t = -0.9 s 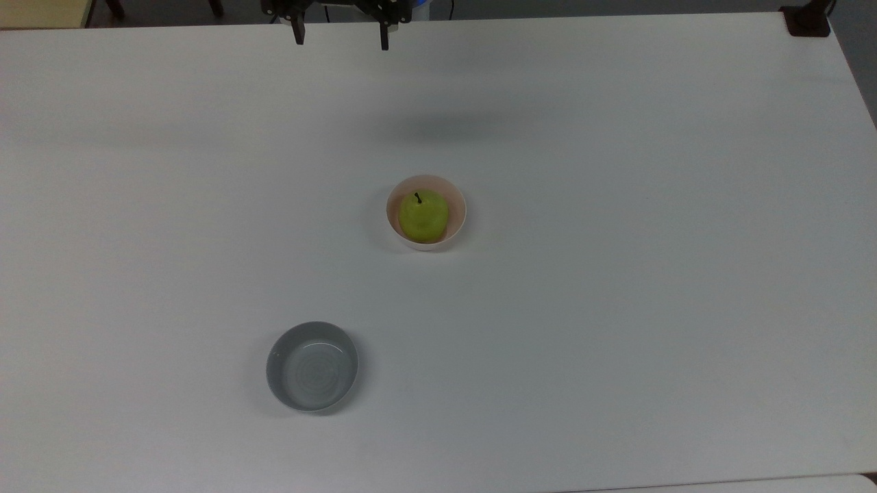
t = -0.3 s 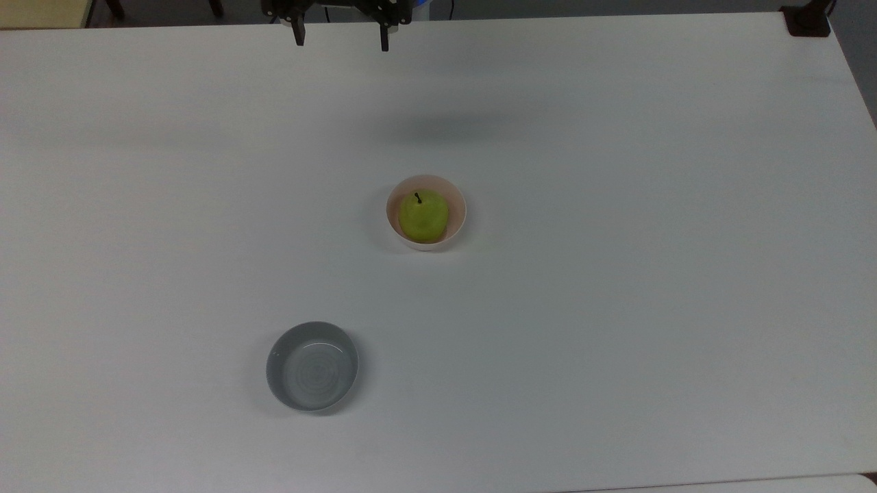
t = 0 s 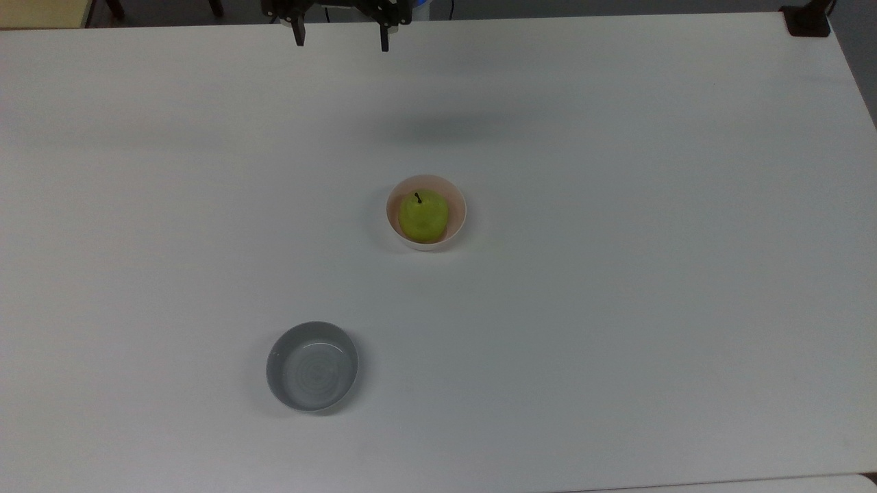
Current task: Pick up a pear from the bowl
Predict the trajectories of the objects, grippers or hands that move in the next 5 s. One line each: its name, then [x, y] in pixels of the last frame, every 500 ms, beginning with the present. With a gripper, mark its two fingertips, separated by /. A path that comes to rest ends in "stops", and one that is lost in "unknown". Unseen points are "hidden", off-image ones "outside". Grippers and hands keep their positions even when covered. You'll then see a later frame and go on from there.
green pear: [423, 216] [423, 216] [423, 216] [423, 216] [423, 216] [423, 216] [423, 216] [423, 216] [423, 211] [419, 206] [386, 204]
robot gripper: [300, 45]/[385, 51] [310, 68]/[394, 70] [347, 122]/[425, 116] [377, 182]/[446, 169] [394, 211]/[455, 197] [402, 216]/[448, 204] [406, 215]/[443, 205] [407, 215]/[443, 205] [406, 207]/[443, 199] [402, 200]/[440, 192] [366, 197]/[407, 190]

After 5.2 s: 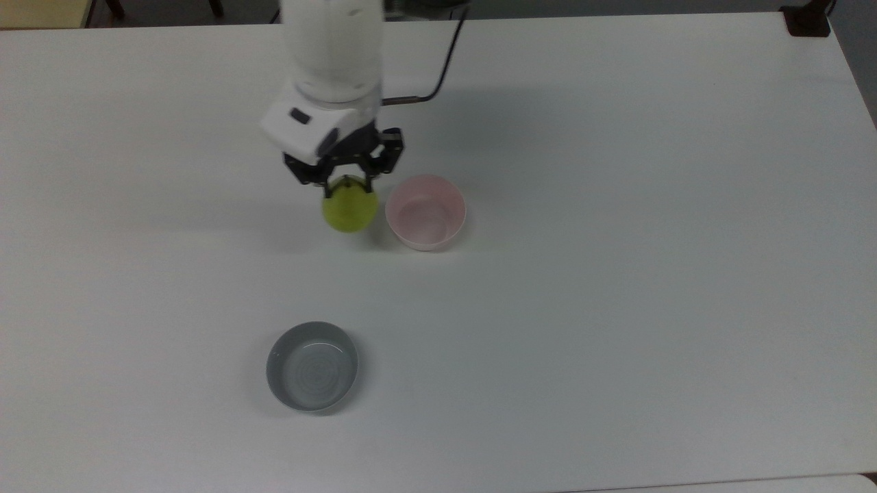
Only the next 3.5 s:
green pear: [349, 204] [261, 200] [256, 227] stops
robot gripper: [327, 197]/[370, 192] [238, 193]/[278, 189] [233, 219]/[271, 215] [221, 221]/[283, 213] [234, 202]/[309, 192] [308, 147]/[387, 142] [332, 85]/[414, 87] [327, 78]/[411, 82]

